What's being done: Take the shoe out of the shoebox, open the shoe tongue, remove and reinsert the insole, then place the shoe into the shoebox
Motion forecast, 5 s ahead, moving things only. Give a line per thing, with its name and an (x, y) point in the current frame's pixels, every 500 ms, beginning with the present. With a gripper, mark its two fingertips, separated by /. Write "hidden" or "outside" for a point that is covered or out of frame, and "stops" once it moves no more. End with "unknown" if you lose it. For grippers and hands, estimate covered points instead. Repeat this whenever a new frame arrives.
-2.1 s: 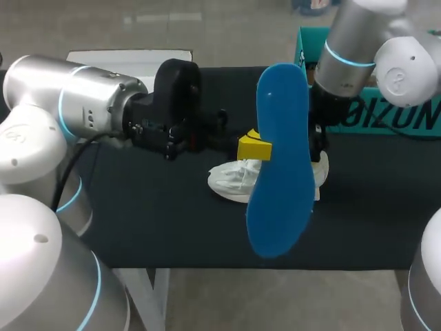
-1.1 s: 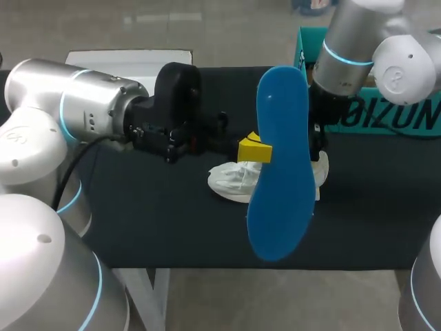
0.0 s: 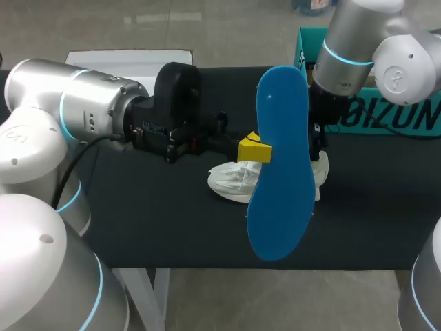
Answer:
white sneaker with black heel: (269, 177) (269, 177) (269, 177) (265, 171) (262, 165) (258, 162) (254, 157) (249, 159) (251, 164) (251, 168) (251, 168)
robot's right gripper: (307, 164)/(305, 138) (304, 162)/(302, 135) (285, 167)/(284, 139) (278, 164)/(277, 149) (273, 150)/(273, 149) (255, 146)/(256, 145) (255, 147)/(257, 147) (258, 152)/(259, 152) (261, 158)/(262, 158) (249, 142)/(263, 145) (257, 142)/(279, 148)

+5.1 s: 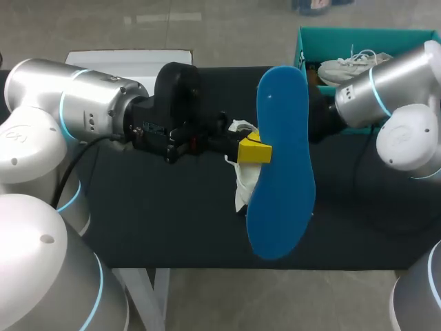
blue and black insole: (282, 165) (282, 164) (261, 151) (252, 135) (251, 132) (255, 130) (272, 110) (280, 116) (282, 124) (278, 137) (268, 137)
robot's left gripper: (270, 153)/(269, 153) (270, 152)/(270, 153) (253, 150)/(252, 151) (243, 135)/(242, 136) (238, 131)/(238, 132) (243, 130)/(243, 131) (260, 115)/(260, 115) (272, 119)/(272, 120) (272, 121)/(266, 129) (271, 93)/(239, 124) (276, 72)/(234, 98)
robot's right gripper: (255, 139)/(277, 148) (273, 108)/(284, 132) (292, 92)/(296, 121) (300, 88)/(303, 119) (302, 75)/(299, 111) (297, 66)/(294, 102) (284, 75)/(284, 102) (287, 81)/(286, 94) (288, 90)/(287, 92) (282, 109)/(282, 110) (271, 110)/(271, 112)

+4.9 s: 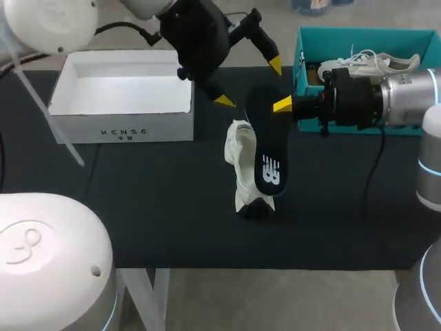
blue and black insole: (269, 138) (263, 134) (264, 132) (265, 131) (271, 126) (276, 121) (279, 119) (278, 121) (278, 122) stops
robot's left gripper: (276, 73)/(235, 102) (273, 80)/(225, 87) (274, 88)/(226, 86) (283, 86)/(236, 82) (282, 90)/(236, 89) (267, 83)/(225, 95) (273, 63)/(242, 92) (266, 69)/(251, 107) (266, 88)/(263, 105) (265, 94)/(265, 106) (271, 101)/(271, 103)
robot's right gripper: (273, 109)/(274, 111) (268, 105)/(268, 107) (268, 103)/(269, 105) (269, 103)/(270, 105) (274, 100)/(274, 102) (282, 95)/(282, 97) (286, 90)/(285, 92) (286, 84)/(285, 86) (280, 93)/(279, 95) (278, 95)/(278, 97) (279, 94)/(278, 100)

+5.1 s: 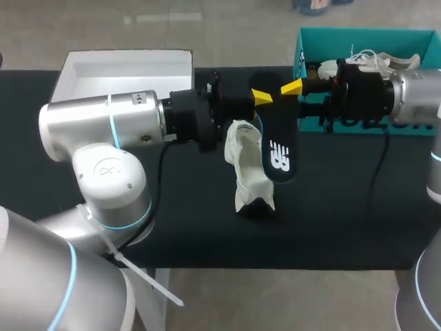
blue and black insole: (276, 124) (271, 135) (267, 143) (256, 157) (250, 164) (247, 177) (254, 183) (263, 183) (262, 182) (257, 179) (254, 185)
robot's left gripper: (271, 101)/(271, 103) (265, 113)/(265, 114) (262, 120)/(262, 122) (249, 134)/(249, 136) (242, 142)/(242, 144) (238, 156)/(237, 158) (245, 167)/(244, 168) (254, 166)/(253, 167) (255, 167)/(254, 168) (253, 163)/(252, 165) (253, 173)/(252, 174)
robot's right gripper: (282, 92)/(281, 104) (317, 91)/(318, 124) (329, 123)/(338, 148) (389, 108)/(406, 126) (394, 106)/(413, 125) stops

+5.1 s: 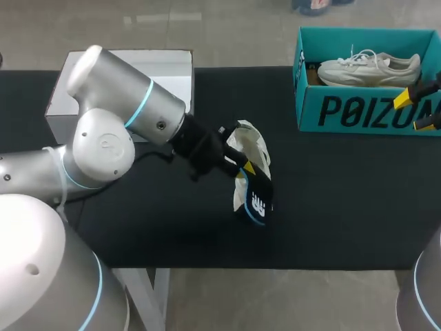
blue and black insole: (254, 185) (251, 184) (251, 183) (255, 185) (254, 182) (253, 177) (253, 174) (253, 173) (253, 171) (253, 170) (254, 168)
robot's left gripper: (252, 174)/(251, 175) (252, 173)/(251, 174) (252, 176)/(251, 178) (255, 179)/(254, 180) (253, 178)/(252, 179) (249, 171)/(248, 173) (250, 166)/(249, 167) (255, 166)/(248, 176) (248, 168)/(247, 169) (248, 165)/(247, 166) (254, 165)/(249, 173)

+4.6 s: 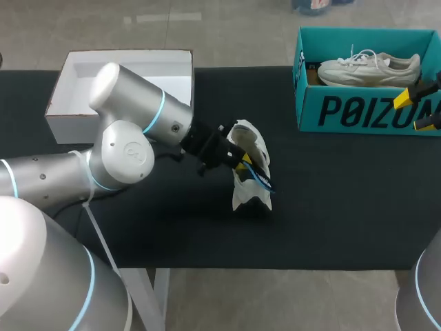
blue and black insole: (254, 170) (254, 167) (252, 162) (252, 160) stops
robot's left gripper: (249, 165)/(248, 166) (249, 169)/(248, 171) (247, 164)/(247, 164) (257, 161)/(250, 171) (249, 166)/(249, 168) (259, 164)/(252, 173) (251, 170)/(250, 172) (254, 168)/(252, 170) (254, 164)/(249, 173) (251, 175)/(251, 176) (255, 166)/(247, 177)

